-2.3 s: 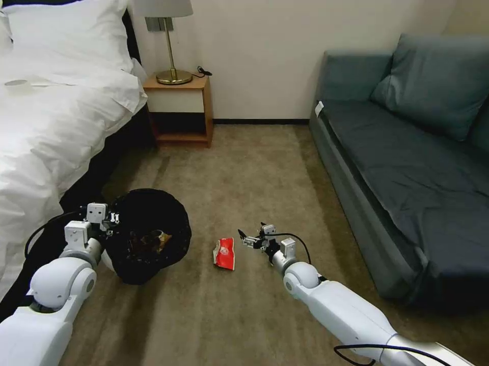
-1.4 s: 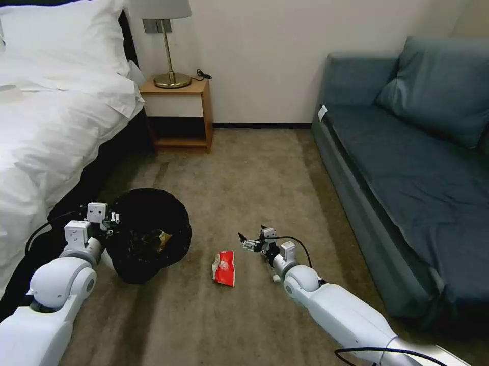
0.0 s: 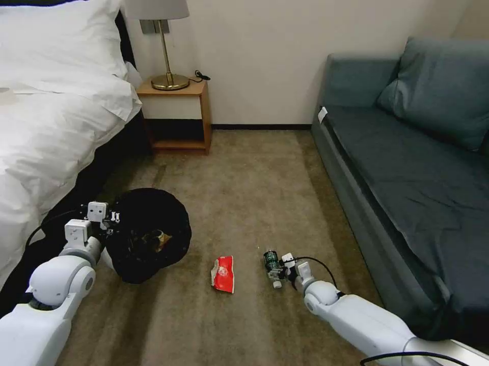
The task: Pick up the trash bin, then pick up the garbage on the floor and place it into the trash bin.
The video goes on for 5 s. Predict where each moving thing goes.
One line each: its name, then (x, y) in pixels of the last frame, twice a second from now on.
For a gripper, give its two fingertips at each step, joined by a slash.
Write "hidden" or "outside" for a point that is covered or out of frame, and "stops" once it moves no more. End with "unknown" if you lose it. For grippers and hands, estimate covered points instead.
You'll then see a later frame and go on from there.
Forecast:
plastic bottle with green label: (272, 267) (270, 267) (268, 267) (252, 250) (236, 233) (201, 225) (172, 228) (168, 239) stops
robot's left gripper: (116, 206)/(118, 207) (116, 207)/(118, 207) (118, 207)/(120, 207) (117, 206)/(120, 207) (118, 208)/(120, 208) (122, 209)/(125, 209) (127, 208)/(129, 208) (127, 206)/(129, 207) (123, 205)/(125, 205) (126, 211)/(128, 211) (125, 210)/(127, 210)
robot's right gripper: (286, 258)/(265, 268) (278, 263)/(259, 271) (273, 265)/(265, 269) (269, 261)/(265, 262) (240, 233)/(236, 236) (200, 228)/(196, 232) (178, 230)/(173, 235) (189, 221)/(171, 237) (198, 210)/(174, 226) (231, 218)/(207, 227) (233, 250)/(210, 259)

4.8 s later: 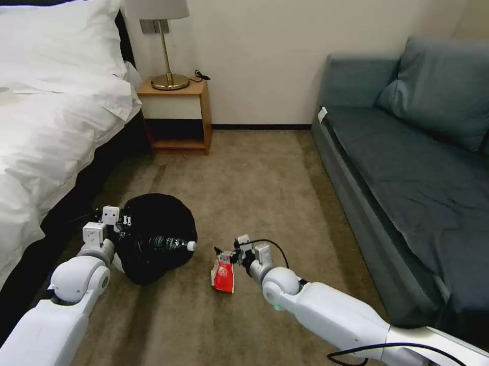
white trash bin with black liner: (154, 239) (152, 238) (150, 236) (147, 232) (148, 233) (150, 236) (149, 236) (146, 235) (144, 233) stops
plastic bottle with green label: (169, 244) (166, 243) (164, 242) (162, 237) (163, 238) (165, 241) (164, 241) (162, 240) (159, 239) stops
red and white wrapper: (223, 274) (223, 274) (223, 274) (223, 274) (223, 274) (223, 275) (217, 275) (215, 275) (214, 274) (213, 274) (217, 268)
robot's left gripper: (127, 210)/(129, 211) (124, 208)/(126, 209) (121, 207)/(123, 207) (115, 204)/(117, 204) (116, 204)/(118, 204) (119, 208)/(122, 208) (119, 207)/(121, 207) (118, 206)/(120, 206) (118, 206)/(120, 206) (112, 203)/(114, 203) (111, 206)/(113, 206)
robot's right gripper: (238, 242)/(215, 251) (229, 263)/(206, 274) (226, 272)/(204, 284) (228, 268)/(205, 279) (242, 268)/(220, 278) (239, 271)/(218, 281) (230, 275)/(213, 284) (221, 277)/(217, 279) (221, 274)/(221, 274) (222, 274)/(222, 274) (224, 267)/(224, 267)

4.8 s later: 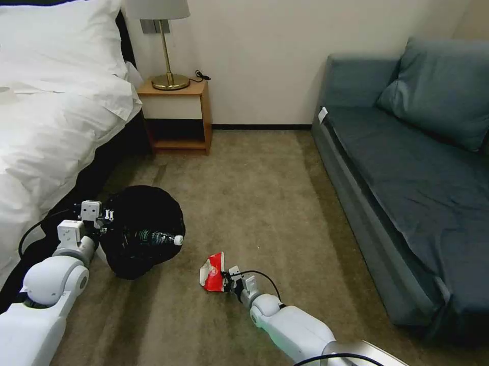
white trash bin with black liner: (141, 233) (143, 235) (144, 235) (144, 235) (143, 234) (143, 234) (143, 234) (143, 233) (147, 234) (151, 235) (148, 232)
red and white wrapper: (213, 273) (222, 262) (229, 209) (204, 209) (178, 210) (169, 215) (164, 221) (159, 228) (161, 228) (164, 228) (157, 228)
robot's left gripper: (110, 204)/(112, 204) (112, 205)/(114, 206) (114, 206)/(116, 206) (105, 204)/(107, 204) (111, 205)/(114, 206) (116, 206)/(118, 206) (115, 207)/(117, 208) (113, 205)/(115, 205) (116, 205)/(118, 205) (117, 215)/(119, 214) (111, 218)/(112, 217)
robot's right gripper: (222, 272)/(221, 272) (231, 258)/(231, 258) (235, 211)/(235, 211) (225, 188)/(225, 188) (190, 208)/(190, 208) (168, 230)/(167, 231) (176, 223)/(159, 233) (186, 198)/(158, 211) (224, 177)/(197, 183) (239, 178)/(214, 183) (242, 179)/(216, 184)

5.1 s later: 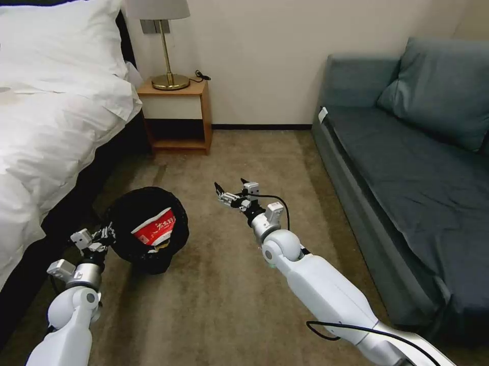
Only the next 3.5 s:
white trash bin with black liner: (147, 231) (138, 236) (136, 234) stops
red and white wrapper: (155, 228) (147, 233) (146, 229) (145, 224) stops
robot's left gripper: (111, 219)/(113, 218) (101, 231)/(102, 231) (94, 239)/(100, 235) (85, 241)/(102, 229) (83, 227)/(109, 216) (97, 209)/(126, 201) (98, 208)/(129, 202) (100, 211)/(131, 206)
robot's right gripper: (241, 180)/(216, 184) (238, 184)/(213, 188) (233, 187)/(208, 192) (234, 191)/(209, 195) (244, 189)/(219, 192) (268, 197)/(243, 196) (279, 205)/(254, 202) (280, 208)/(256, 205)

